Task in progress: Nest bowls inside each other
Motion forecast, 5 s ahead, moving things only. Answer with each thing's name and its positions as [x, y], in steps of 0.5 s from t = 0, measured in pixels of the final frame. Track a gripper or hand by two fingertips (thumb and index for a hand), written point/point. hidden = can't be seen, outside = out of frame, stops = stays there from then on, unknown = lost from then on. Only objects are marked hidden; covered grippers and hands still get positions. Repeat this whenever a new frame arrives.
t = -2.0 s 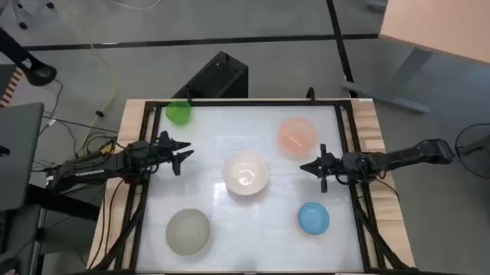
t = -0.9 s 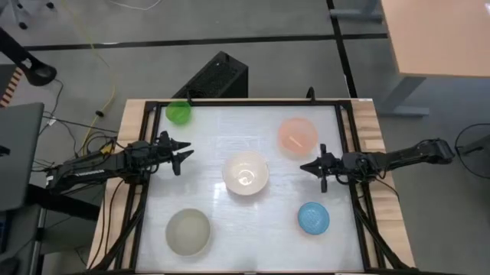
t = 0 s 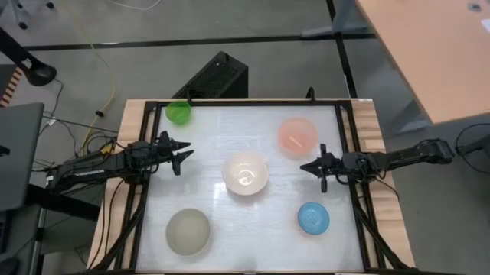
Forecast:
translucent pink bowl: [297, 137] [297, 137] [297, 137] [297, 137] [297, 137] [297, 137] [296, 137] [295, 138] [292, 140] [290, 143] [266, 152]
light wooden desk: [438, 53] [440, 70] [447, 99] [451, 107] [455, 115] [458, 127] [462, 141] [467, 161] [471, 182] [476, 202] hidden
human hand: outside outside outside outside outside [425, 24]/[418, 31] [439, 54]/[431, 62] [455, 95]/[448, 104] [472, 142]/[466, 153] [488, 189]/[485, 202] outside
robot's right gripper: [299, 168]/[300, 167] [299, 168]/[300, 167] [299, 168]/[299, 167] [302, 147]/[302, 146] [311, 116]/[315, 113] [314, 120]/[326, 116] [314, 127]/[325, 124] [308, 121]/[319, 118] [302, 132]/[313, 128] [302, 133]/[303, 133] [284, 123]/[284, 123]

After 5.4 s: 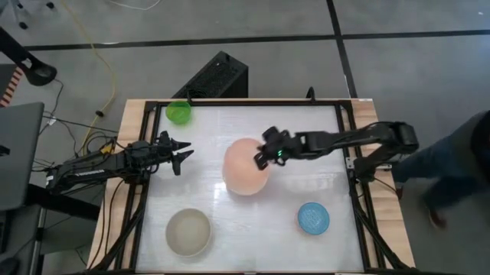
translucent pink bowl: [246, 160] [241, 167] [243, 170] [244, 171] stops
robot's right gripper: [256, 149]/[257, 149] [255, 155]/[255, 155] [259, 161]/[259, 161] [258, 162]/[260, 161] [257, 164]/[265, 159] [255, 159]/[264, 154] [257, 147]/[263, 145] [260, 151]/[260, 151] [260, 152]/[260, 151] [261, 153]/[262, 153] [246, 143]/[247, 143]

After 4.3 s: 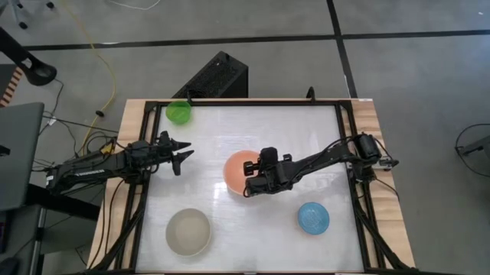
robot's right gripper: [261, 153]/[261, 153] [253, 146]/[253, 146] [244, 143]/[245, 143] [239, 143]/[240, 143] [240, 178]/[241, 178] [247, 187]/[247, 187] [246, 188]/[247, 188] [216, 197]/[216, 196] [202, 202]/[202, 201] [186, 215]/[187, 213] [188, 217]/[192, 203]

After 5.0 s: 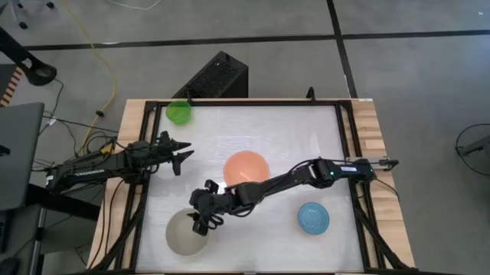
grey bowl: [188, 232] [188, 232] [188, 232] [198, 226] [216, 199] [226, 188] [236, 178] [243, 170] stops
robot's right gripper: [188, 216]/[192, 203] [191, 217]/[195, 203] [194, 216]/[197, 207] [192, 213]/[192, 213] [220, 174]/[220, 174] [242, 147]/[242, 147] [254, 151]/[254, 151] [254, 155]/[254, 154] [253, 155]/[254, 154] [254, 156]/[259, 152] [260, 155]/[265, 149]

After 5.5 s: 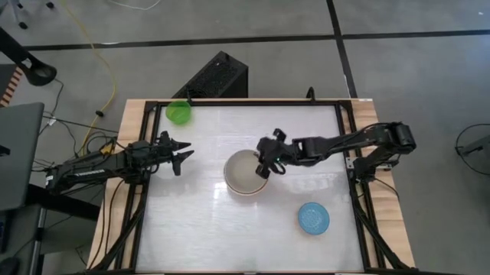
small blue bowl: [313, 218] [313, 218] [313, 218] [313, 218] [313, 218] [313, 218] [313, 218] [313, 218] [313, 218] [309, 218] [299, 215]
robot's right gripper: [253, 156]/[257, 149] [249, 145]/[250, 145] [248, 147]/[248, 147] [248, 160]/[248, 160] [248, 178]/[248, 178] [290, 209]/[290, 209] [318, 217]/[325, 214] [317, 218]/[329, 211] [316, 217]/[323, 211] [316, 211]/[317, 211] [304, 204]/[305, 203]

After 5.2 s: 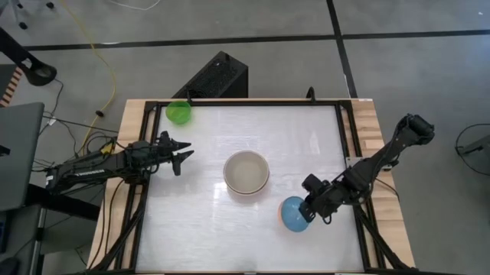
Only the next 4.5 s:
small blue bowl: [295, 214] [285, 210] [263, 178] [255, 163] [246, 168] [246, 169] [247, 172] stops
robot's right gripper: [301, 207]/[301, 206] [290, 203]/[290, 202] [268, 169]/[268, 169] [262, 155]/[262, 155] [254, 160]/[254, 160] [253, 162]/[254, 162] [256, 164]/[256, 164] [257, 166]/[258, 165] [251, 164]/[256, 160] [233, 150]/[237, 146]

